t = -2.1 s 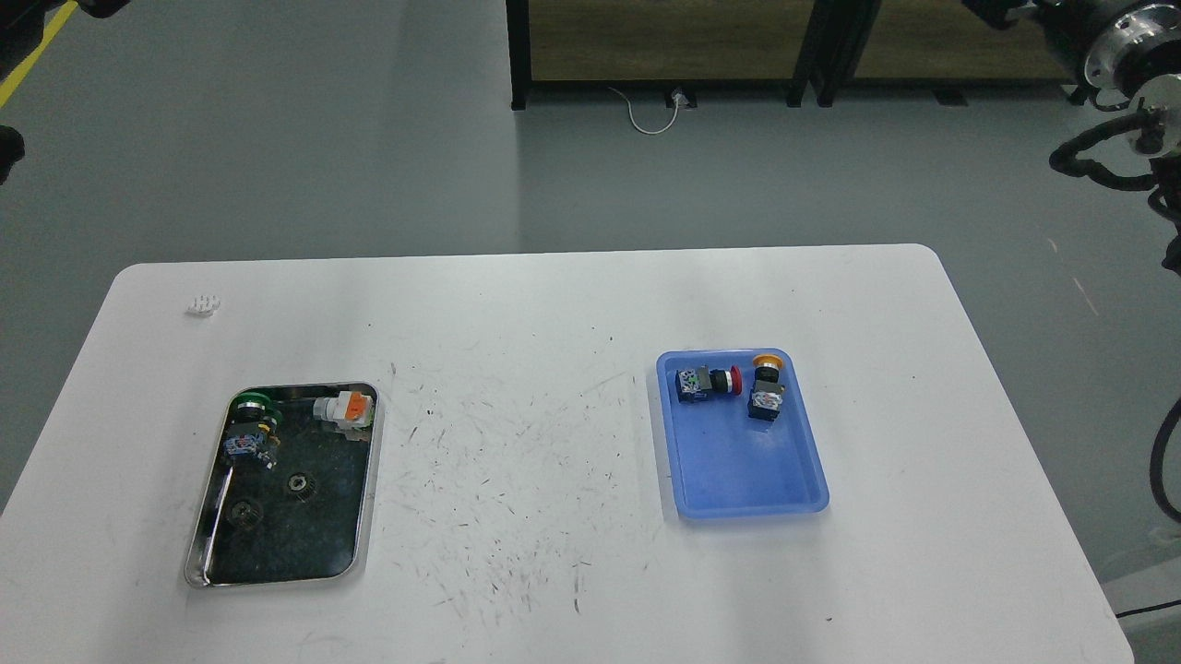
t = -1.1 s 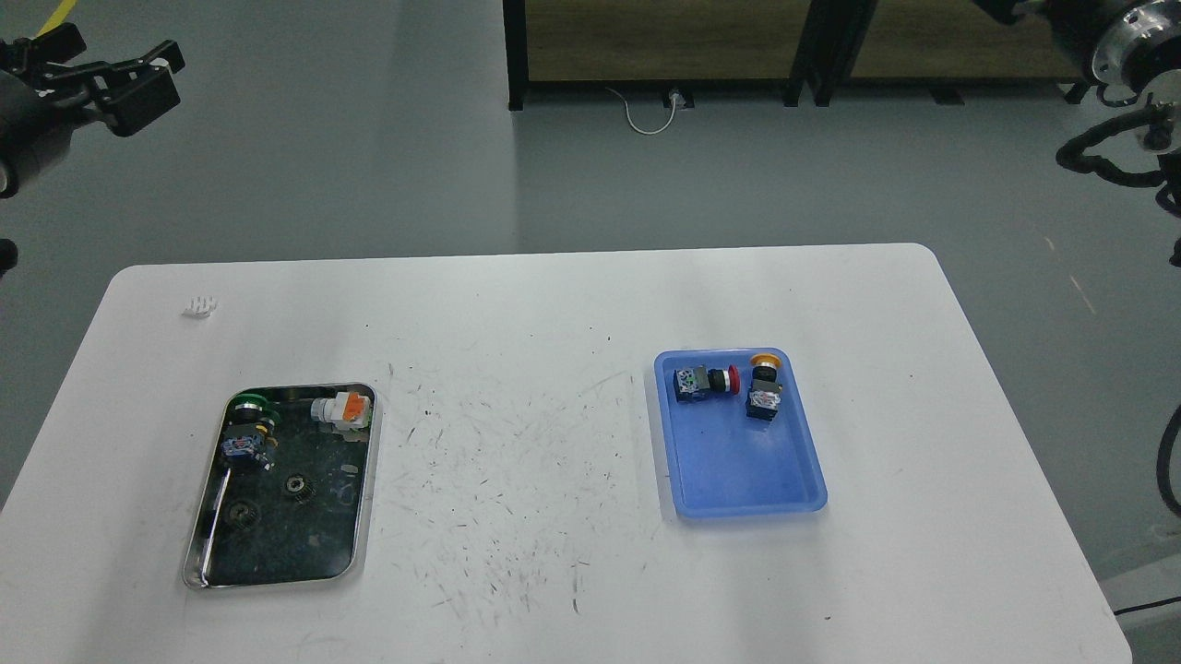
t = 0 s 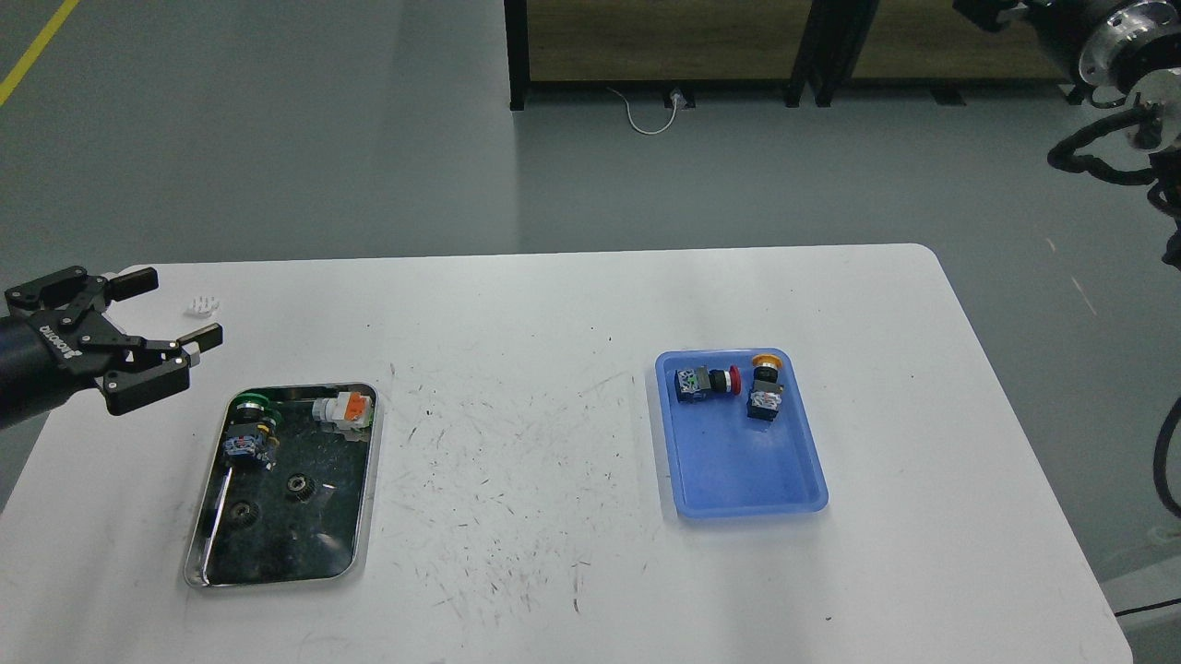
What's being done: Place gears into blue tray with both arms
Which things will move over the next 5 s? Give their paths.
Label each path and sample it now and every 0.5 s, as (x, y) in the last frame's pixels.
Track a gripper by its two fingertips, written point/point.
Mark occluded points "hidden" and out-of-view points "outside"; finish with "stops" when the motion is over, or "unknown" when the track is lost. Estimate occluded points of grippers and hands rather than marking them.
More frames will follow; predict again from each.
small black gear: (244, 511) (244, 511) (244, 511) (244, 511) (244, 511) (244, 511) (244, 511) (245, 512) (248, 515) (251, 518) (282, 472)
robot's left gripper: (210, 305)/(200, 369) (233, 406)/(209, 463) (262, 473)/(232, 527) (264, 486)/(231, 539) (273, 493)/(239, 547) (277, 498)/(245, 550) (274, 492)/(247, 538) (267, 502)/(242, 541) (265, 508)/(248, 535) (265, 514)/(255, 530) (262, 471)/(252, 486)

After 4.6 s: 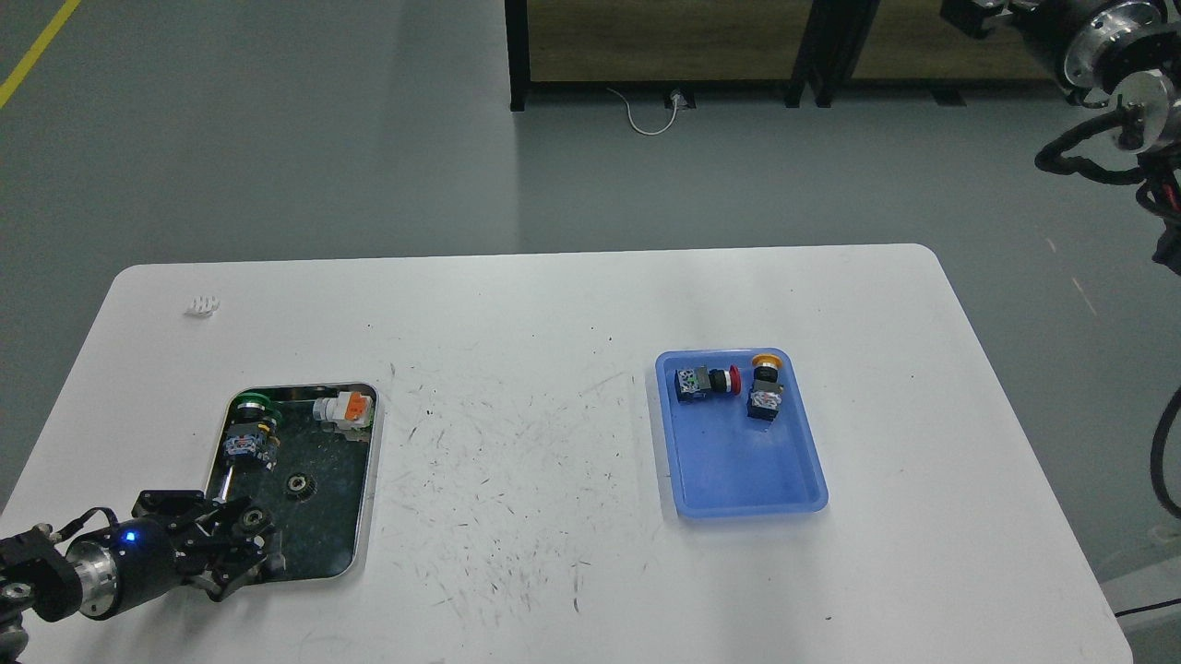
small black gear: (251, 518) (295, 452) (339, 386) (526, 416) (609, 472) (603, 483) (590, 488) stops
robot's left gripper: (266, 515)/(256, 530) (259, 445)/(249, 460) (334, 376)/(323, 389) (552, 422)/(539, 433) (632, 478)/(618, 487) (604, 486)/(588, 497) (604, 465)/(560, 499) (546, 305)/(514, 360) (164, 145)/(164, 222) outside outside
robot's right gripper: outside/(1019, 3) outside/(1017, 6) outside/(1020, 11) outside/(1013, 15) outside/(1008, 23) outside/(976, 35) outside/(969, 38) outside/(897, 54) (670, 138)/(692, 205) (564, 320)/(609, 366) (552, 404)/(599, 447)

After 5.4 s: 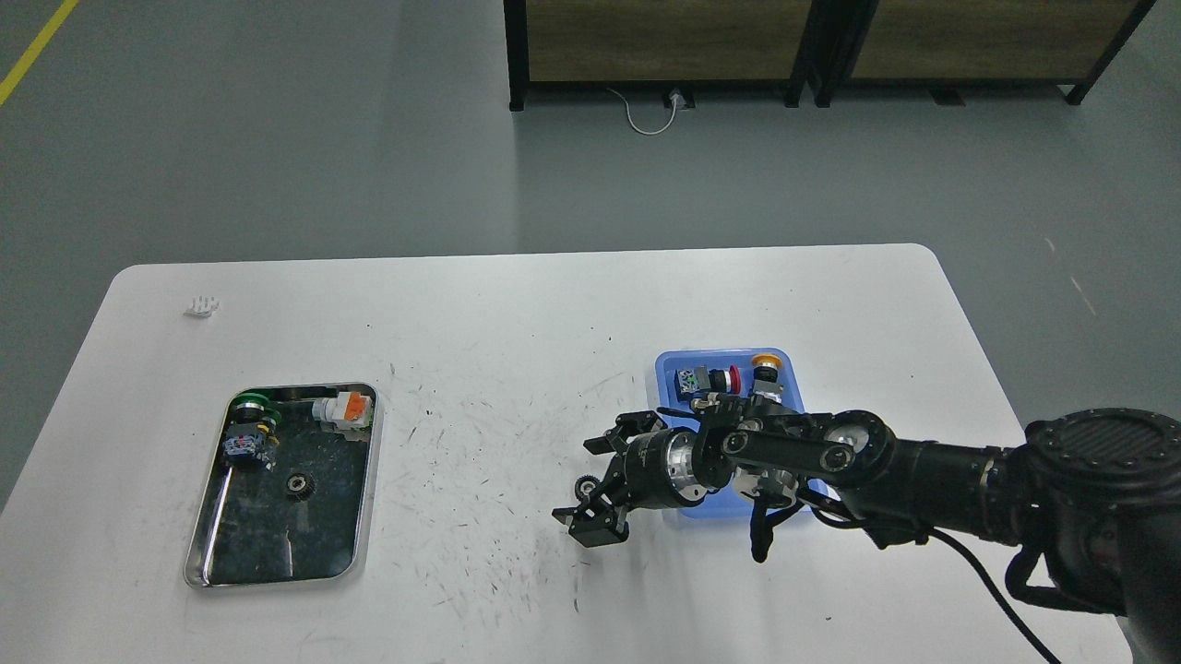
small black gear: (589, 489) (589, 488) (589, 488) (589, 487) (634, 457) (695, 416) (732, 438) (734, 452) stops
robot's left gripper: outside outside outside outside outside outside outside outside (231, 268)/(219, 337) (310, 374)/(295, 437) (331, 423)/(312, 483)
robot's right gripper: (556, 437)/(597, 475) (563, 447)/(603, 476) (569, 446)/(596, 467) (576, 450)/(593, 464) (587, 422)/(598, 432) (704, 381)/(714, 393) (713, 385)/(743, 425) (724, 144)/(731, 205) outside/(885, 69) outside/(908, 67) outside/(902, 68)

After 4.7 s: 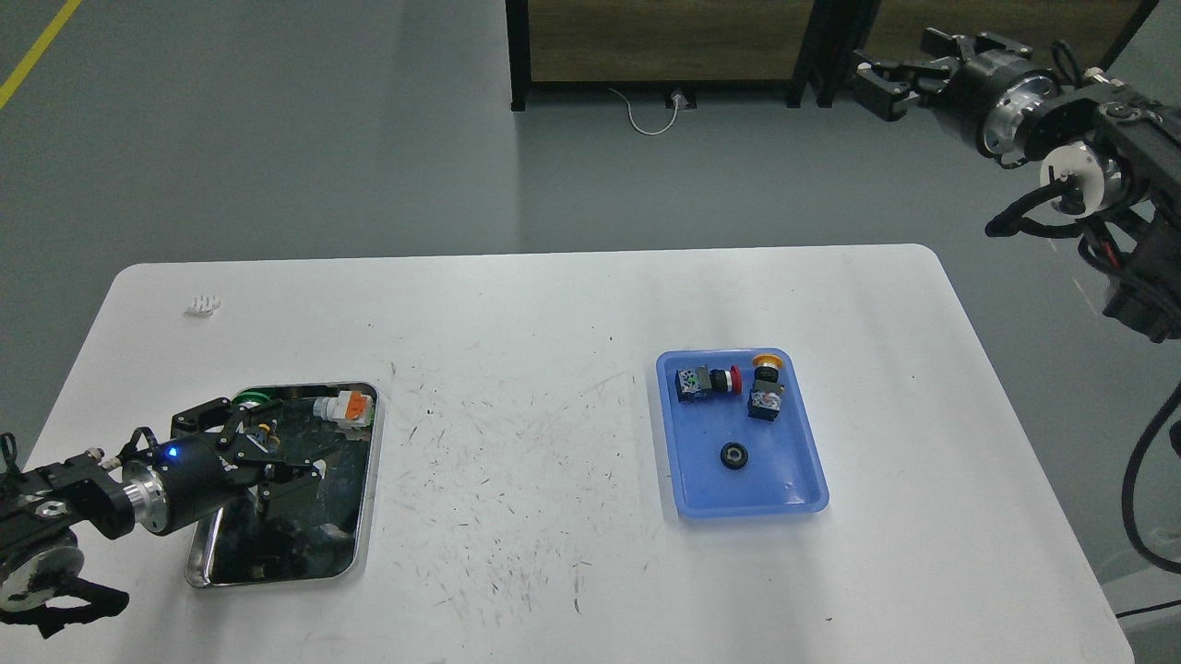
small black gear: (299, 485) (299, 485) (299, 485) (300, 485) (304, 486) (307, 487) (310, 444) (381, 404) (529, 434) (598, 475) (591, 481)
robot's left gripper: (328, 416)/(309, 476) (327, 439)/(308, 498) (305, 454)/(284, 512) (316, 460)/(299, 508) (318, 469)/(305, 504) (317, 477)/(310, 495) (309, 442)/(304, 458) (402, 379)/(394, 392) (575, 443)/(563, 452) (607, 471)/(594, 480) (610, 460)/(567, 489)
robot's right gripper: outside/(909, 67) outside/(895, 71) outside/(880, 72) outside/(878, 72) outside/(879, 73) outside/(878, 73) outside/(879, 72) outside/(875, 73) stops

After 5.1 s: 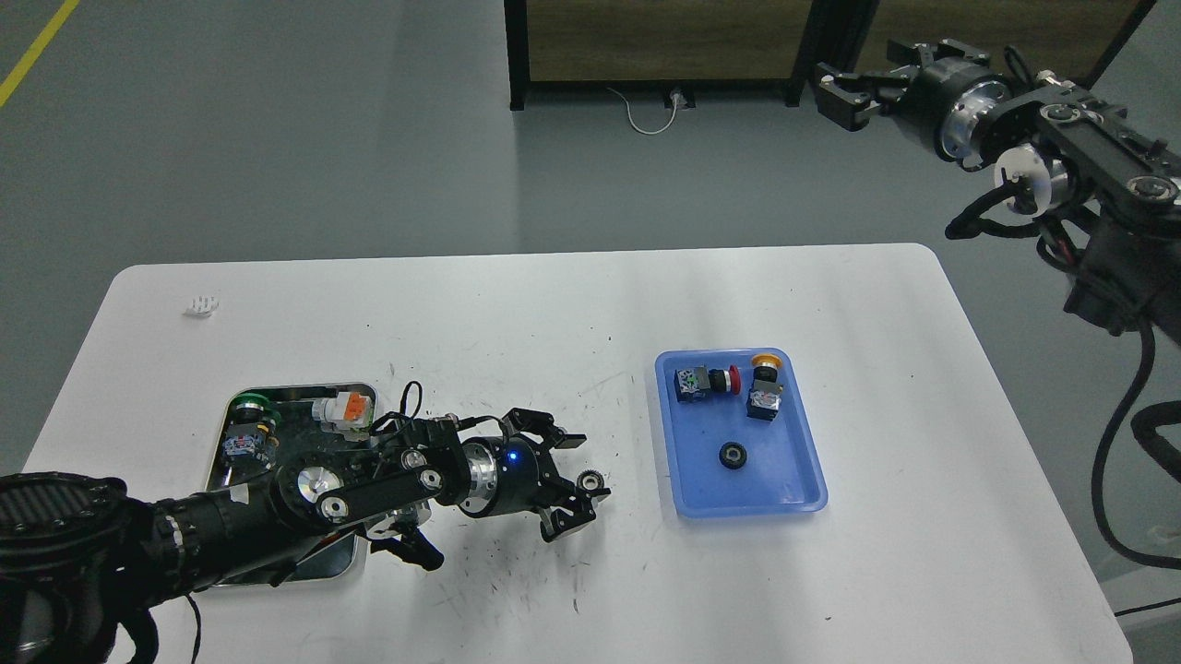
robot's left gripper: (609, 456)/(562, 488) (502, 275)/(472, 331) (116, 141)/(109, 218) outside outside outside outside outside outside stops
robot's right gripper: (882, 7)/(875, 81) (770, 58)/(778, 133) (599, 220)/(635, 277) (573, 353)/(622, 395) (559, 413)/(607, 455) (566, 431)/(609, 470) (568, 438)/(605, 469) (579, 452)/(611, 480) (578, 437)/(606, 464) (583, 450)/(600, 466) (586, 448)/(595, 456)

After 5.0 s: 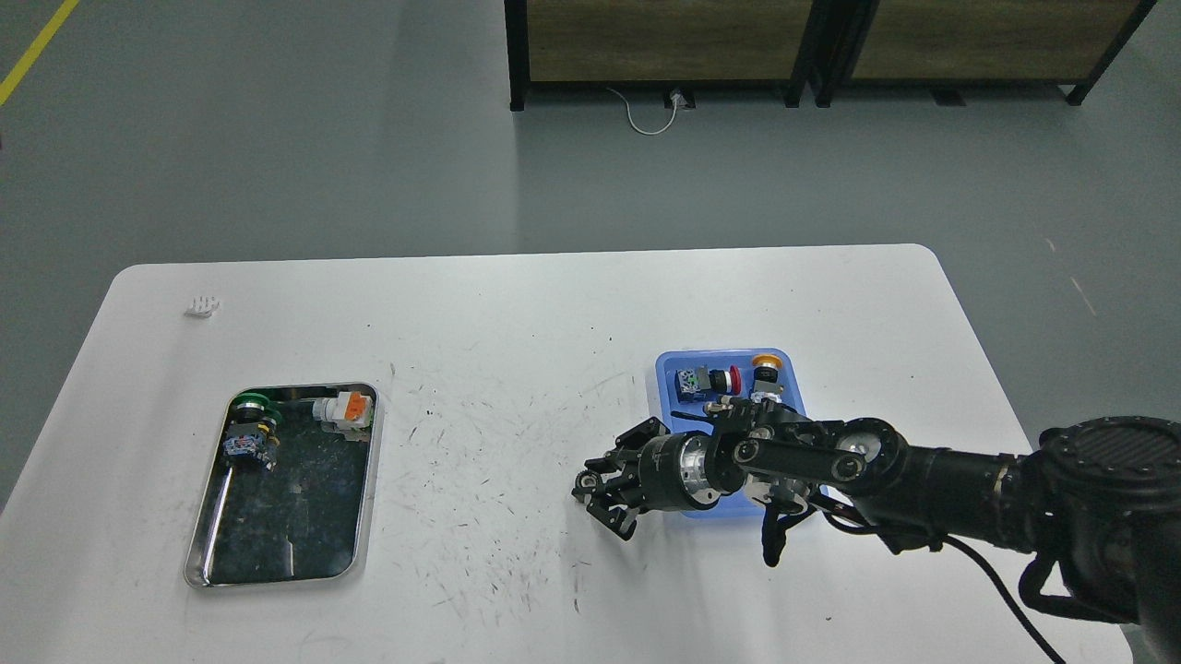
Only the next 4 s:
small black gear: (589, 483) (661, 424) (721, 427) (726, 433) (714, 442) stops
robot's left gripper: outside outside outside outside outside outside outside outside outside/(61, 97)
robot's right gripper: (585, 451)/(594, 459) (666, 387)/(675, 397) (722, 396)/(730, 407) (728, 394)/(737, 406) (715, 398)/(724, 410) (713, 415)/(723, 427) (702, 388)/(735, 434) (696, 205)/(712, 268) outside/(846, 72)

